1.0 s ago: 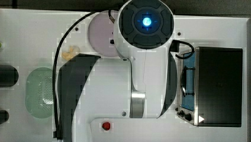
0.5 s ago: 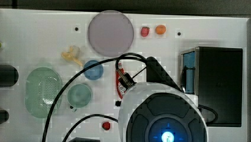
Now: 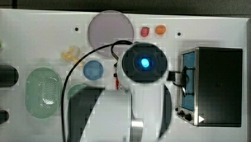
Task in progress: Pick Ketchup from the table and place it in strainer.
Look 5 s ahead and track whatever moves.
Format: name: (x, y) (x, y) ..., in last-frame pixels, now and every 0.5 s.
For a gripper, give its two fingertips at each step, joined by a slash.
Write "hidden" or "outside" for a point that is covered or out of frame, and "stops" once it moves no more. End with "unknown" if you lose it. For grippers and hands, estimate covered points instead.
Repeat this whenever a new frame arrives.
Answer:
red ketchup bottle: (122, 83) (122, 83) (122, 83) (122, 83) (123, 83) (125, 81) (127, 82) (111, 86) (80, 90) (49, 89) (49, 91)
gripper: (141, 90)/(123, 73) (136, 86)/(117, 82) (137, 76)/(119, 78) (137, 82)/(121, 83) (133, 87)/(120, 89) (133, 84)/(122, 85) (138, 86)/(123, 88) (121, 88)/(104, 91) (87, 91)/(71, 93) (56, 92)/(40, 93) (42, 98)/(27, 97)

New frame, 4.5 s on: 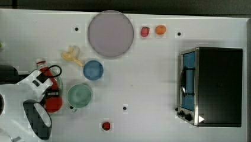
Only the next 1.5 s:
red ketchup bottle: (49, 89) (49, 91) (49, 93) (48, 95)
gripper: (57, 91)/(41, 92) (42, 98)/(27, 97) (49, 104)/(31, 103) (47, 96)/(28, 93)

